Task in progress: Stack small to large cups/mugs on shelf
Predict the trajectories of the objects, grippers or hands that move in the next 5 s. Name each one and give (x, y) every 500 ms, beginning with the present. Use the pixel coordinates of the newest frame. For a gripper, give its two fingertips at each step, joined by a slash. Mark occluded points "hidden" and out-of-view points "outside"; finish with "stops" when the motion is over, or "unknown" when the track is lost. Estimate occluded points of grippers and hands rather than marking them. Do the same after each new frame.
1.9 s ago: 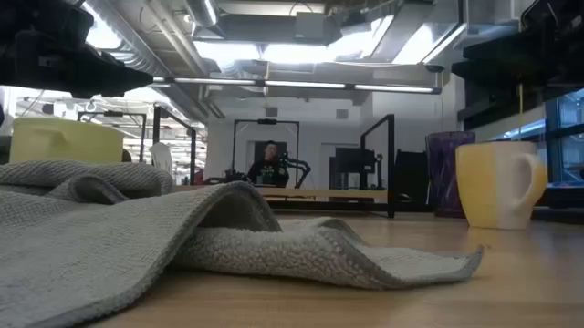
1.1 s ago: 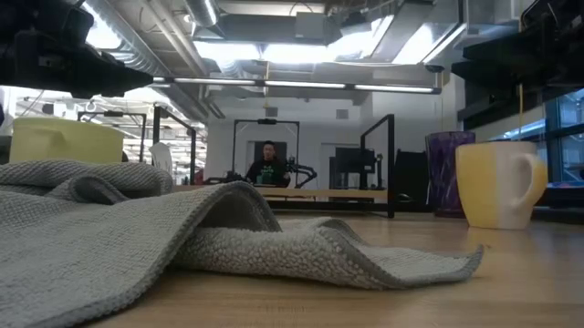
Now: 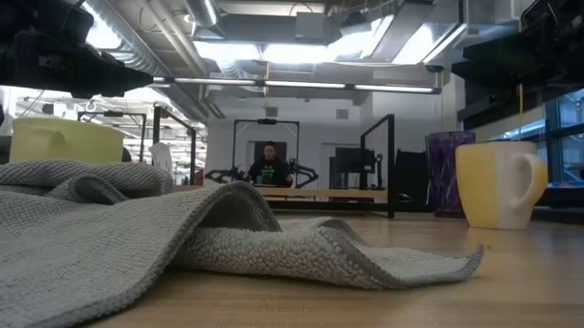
robot's right gripper: (464, 53)/(452, 68) (464, 53)/(452, 68) (465, 34)/(453, 55) outside outside (433, 15)/(449, 24) (417, 2)/(431, 13) (433, 27)/(449, 34) (446, 101)/(460, 101) (451, 114)/(463, 116) (461, 135)/(473, 138)

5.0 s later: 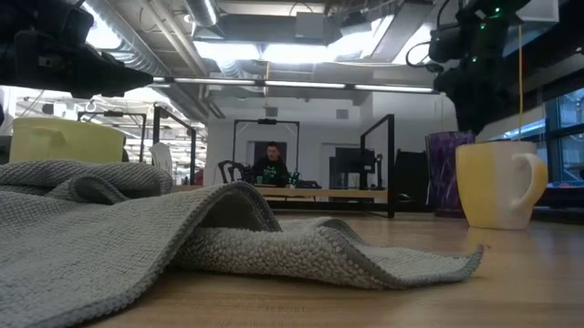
purple plastic cup: (451, 174) (451, 174) (451, 174) (448, 174) (449, 168) (447, 133) (422, 114) (384, 116) (353, 120) (351, 129) (350, 138)
robot's right gripper: (461, 135)/(473, 138) (452, 151)/(465, 152) (449, 151)/(457, 152) (458, 151)/(460, 151) (459, 148)/(460, 148) (459, 108)/(460, 108) (427, 60)/(428, 60) (371, 55)/(371, 56) (353, 102)/(354, 102) (351, 118)/(351, 119) (350, 120)/(350, 121)

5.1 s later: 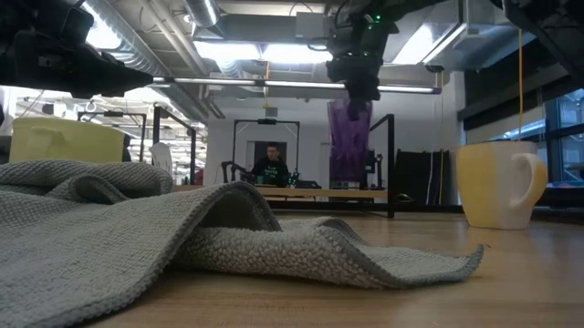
robot's right gripper: (350, 121)/(350, 121) (352, 129)/(353, 129) (352, 130)/(353, 131) (351, 127)/(354, 129) (341, 90)/(345, 94) (361, 32)/(364, 40) outside outside outside outside outside

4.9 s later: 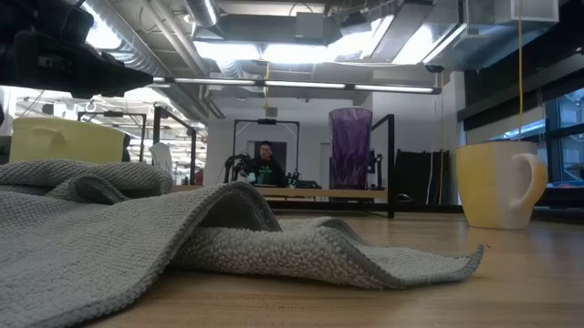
red mug with white handle: hidden hidden hidden (568, 160) (457, 125) (347, 121) (297, 118) (297, 130) (297, 142) (297, 149) (298, 150)
robot's right gripper: outside outside outside outside (457, 100)/(458, 101) (352, 95)/(352, 96) (304, 95)/(304, 95) (306, 108)/(306, 108) (303, 123)/(303, 123) (309, 126)/(309, 126) (310, 127)/(311, 127)

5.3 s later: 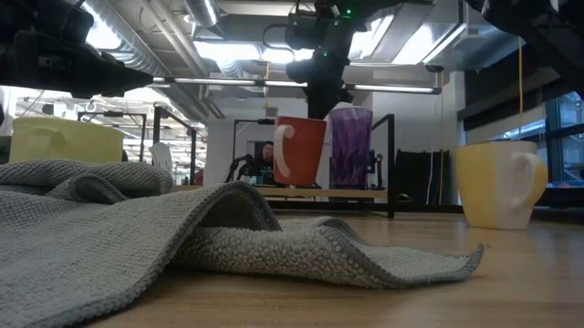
robot's right gripper: (310, 127)/(311, 128) (304, 131)/(307, 132) (300, 129)/(305, 131) (289, 116)/(294, 118) (263, 76)/(263, 76) (257, 105)/(257, 105) (261, 113)/(261, 113) (269, 124)/(269, 124) (283, 137)/(283, 137) (294, 140)/(295, 140) (298, 139)/(299, 139)

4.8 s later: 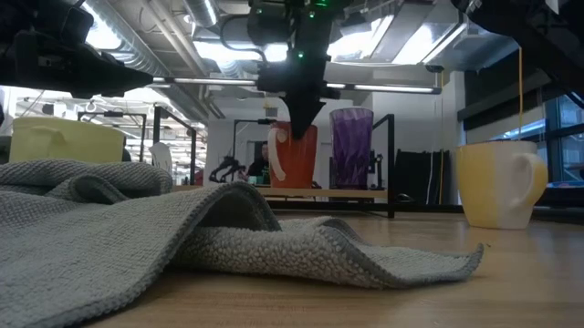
robot's right gripper: (296, 139)/(296, 139) (309, 139)/(309, 139) (304, 131)/(305, 131) (277, 114)/(277, 114) (260, 109)/(260, 109) (271, 129)/(271, 129) (280, 132)/(280, 132) (283, 133)/(283, 133) (285, 134)/(285, 134) (270, 127)/(270, 127) (256, 106)/(256, 106)

